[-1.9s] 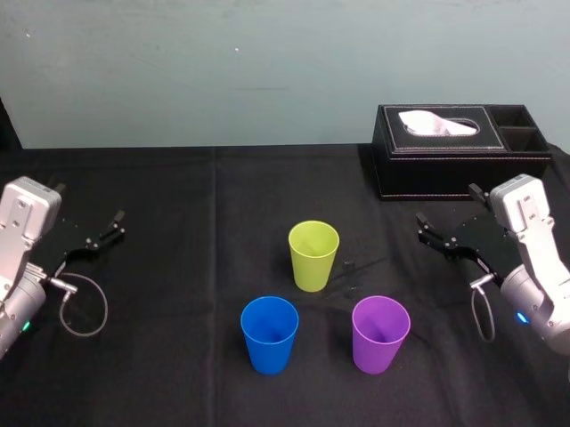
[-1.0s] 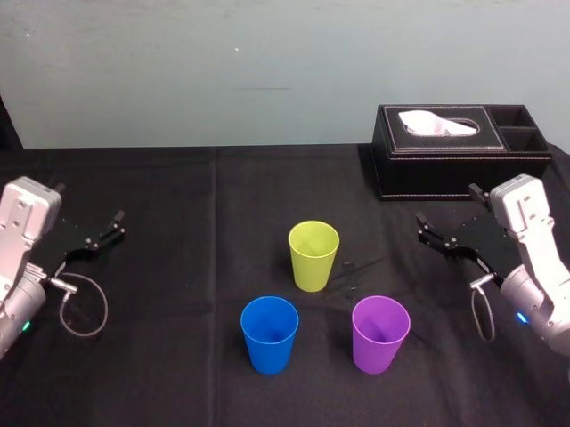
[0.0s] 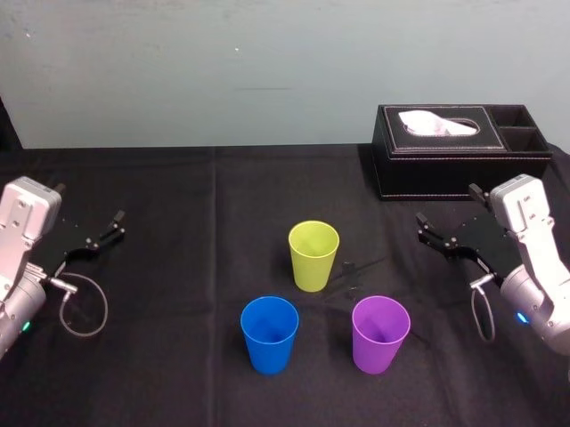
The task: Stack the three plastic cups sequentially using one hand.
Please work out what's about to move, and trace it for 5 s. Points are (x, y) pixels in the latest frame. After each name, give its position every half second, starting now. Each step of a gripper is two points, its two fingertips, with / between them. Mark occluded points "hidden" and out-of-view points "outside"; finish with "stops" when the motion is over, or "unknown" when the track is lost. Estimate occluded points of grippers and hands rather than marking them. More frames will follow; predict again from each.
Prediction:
robot's right gripper: (418, 211)/(466, 186) (422, 210)/(471, 186) (434, 229)/(479, 197) (447, 261)/(484, 221) (442, 314)/(466, 263) (418, 352)/(439, 300) (400, 366)/(419, 315) (384, 363)/(402, 314) (364, 356)/(383, 309) (352, 346)/(373, 301) (355, 341)/(371, 306)

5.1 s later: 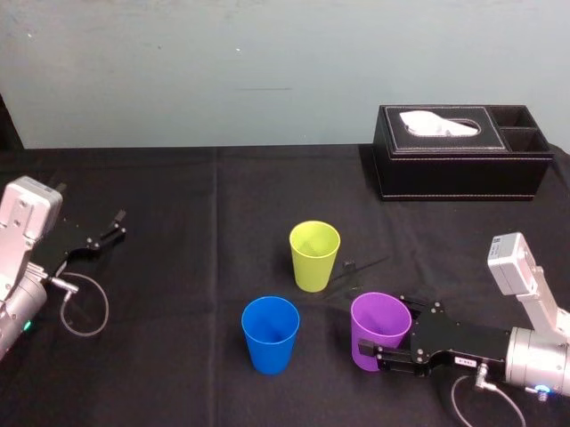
purple plastic cup: (379, 330) (379, 330) (384, 320) (381, 283) (361, 255) (337, 231) (313, 207) (314, 207) (315, 208) (315, 213) (314, 219)
robot's right gripper: (355, 341)/(371, 306) (356, 340)/(370, 307) (359, 333)/(374, 299) (361, 296)/(376, 262) (336, 247)/(354, 214) (307, 221)/(325, 189) (291, 216)/(308, 186) (292, 211)/(310, 183) (292, 214)/(310, 187) (292, 219)/(309, 192) (292, 225)/(309, 198)

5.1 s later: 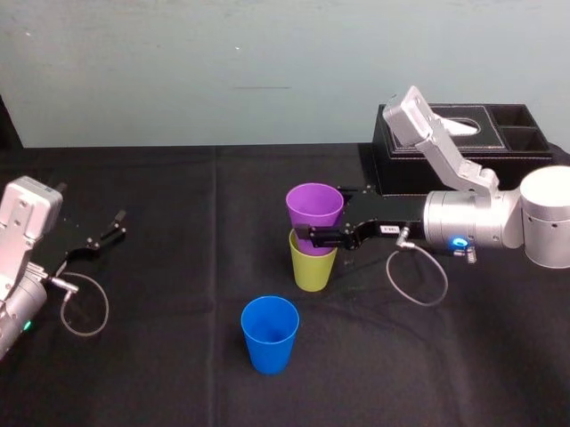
purple plastic cup: (314, 221) (314, 230) (314, 240) (313, 248) stops
robot's right gripper: (292, 226)/(309, 199) (293, 228)/(310, 199) (291, 232)/(314, 195) (293, 231)/(316, 193) (310, 242)/(331, 199) (330, 289)/(347, 239) (326, 340)/(338, 285) (307, 366)/(317, 311) (295, 372)/(305, 318) (284, 371)/(293, 318) (266, 369)/(276, 315)

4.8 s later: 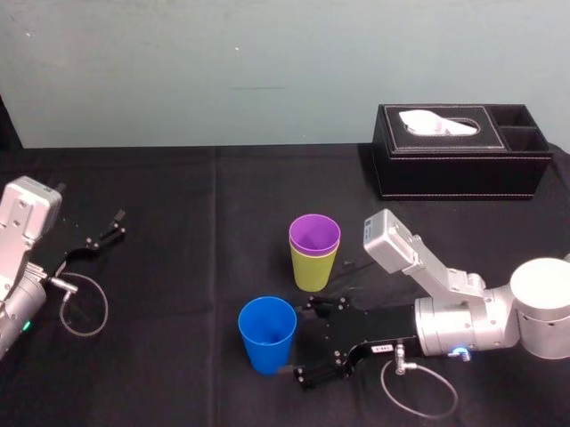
blue plastic cup: (267, 334) (263, 330) (262, 329) (262, 329) (262, 329) (265, 324) (280, 305) (304, 264) (316, 229) (317, 215) (317, 201)
robot's right gripper: (274, 371)/(284, 317) (257, 362)/(268, 309) (246, 356)/(258, 304) (245, 354)/(257, 304) (246, 347)/(255, 310) (246, 347)/(255, 311) (261, 325)/(272, 288) (286, 282)/(299, 246) (299, 233)/(315, 200) (297, 211)/(315, 182) (298, 205)/(317, 178)

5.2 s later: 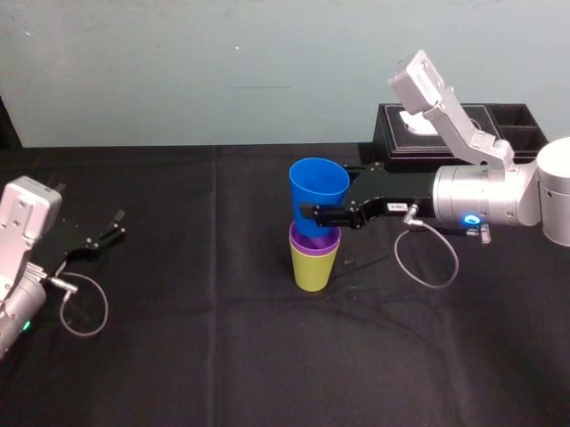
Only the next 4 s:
blue plastic cup: (317, 196) (315, 200) (314, 208) (314, 218) (314, 228) (314, 239) stops
robot's right gripper: (297, 205)/(316, 178) (295, 209)/(313, 183) (294, 219)/(312, 192) (295, 227)/(313, 201) (294, 229)/(314, 198) (292, 232)/(317, 194) (310, 214)/(338, 176) (374, 193)/(408, 161) (395, 214)/(430, 187)

